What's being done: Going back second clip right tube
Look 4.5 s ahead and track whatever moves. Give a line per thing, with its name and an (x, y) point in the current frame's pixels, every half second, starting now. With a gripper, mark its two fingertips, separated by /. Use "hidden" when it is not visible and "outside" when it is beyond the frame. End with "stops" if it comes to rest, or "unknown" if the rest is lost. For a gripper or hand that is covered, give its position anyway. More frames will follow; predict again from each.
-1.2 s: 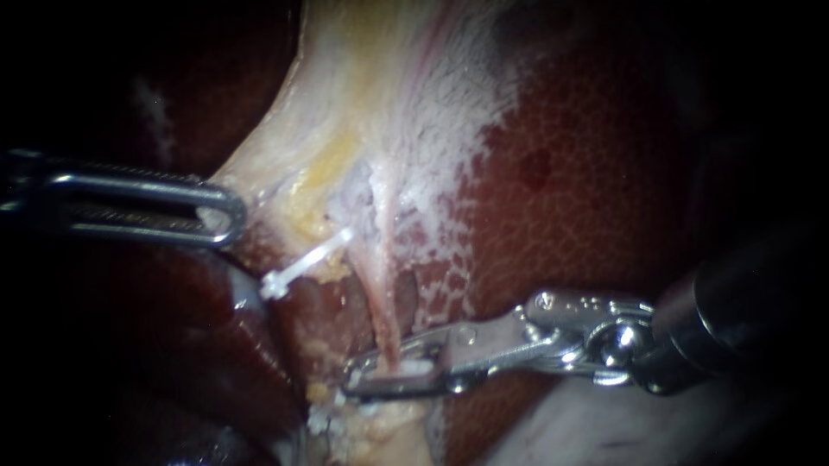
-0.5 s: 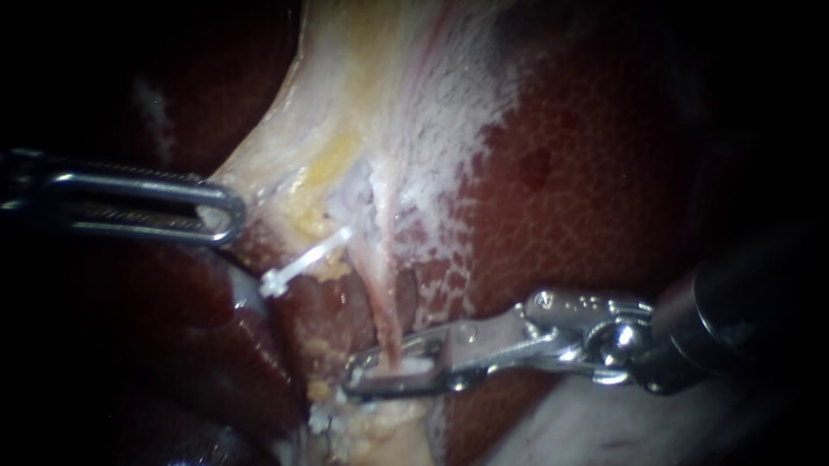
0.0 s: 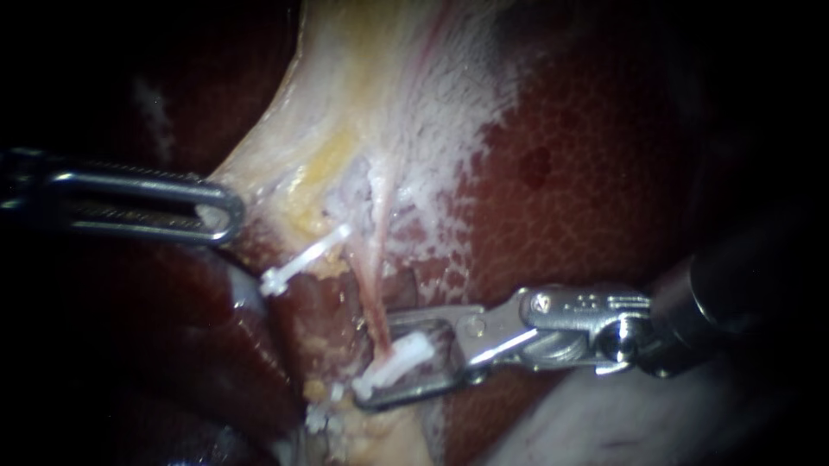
gallbladder with tube: (356, 138) (353, 135) (351, 131) (348, 128) (348, 129) (349, 130) (351, 131) (357, 133) (373, 135) (387, 135)
white surgical clip: (394, 366) (389, 365) (385, 364) (381, 363) (382, 357) (384, 352) (388, 351) (394, 350) (404, 348) (409, 348)
thin white surgical clip: (306, 259) (299, 250) (292, 240) (286, 233) (287, 235) (289, 236) (295, 240) (317, 246) (363, 252) (394, 252)
left gripper: (241, 219)/(236, 206) (236, 205)/(231, 192) (231, 192)/(226, 179) (227, 182)/(222, 169) (227, 184)/(222, 171) (228, 186)/(223, 173) (234, 192)/(230, 179) (257, 205)/(253, 192) (308, 223)/(304, 210) (342, 228)/(339, 214)
right gripper: (363, 326)/(358, 400) (357, 328)/(351, 403) (352, 330)/(345, 406) (356, 326)/(349, 403) (402, 301)/(396, 380) (445, 276)/(441, 358) (480, 251)/(477, 340) (499, 239)/(498, 332) (495, 245)/(496, 339) (494, 246)/(496, 342)

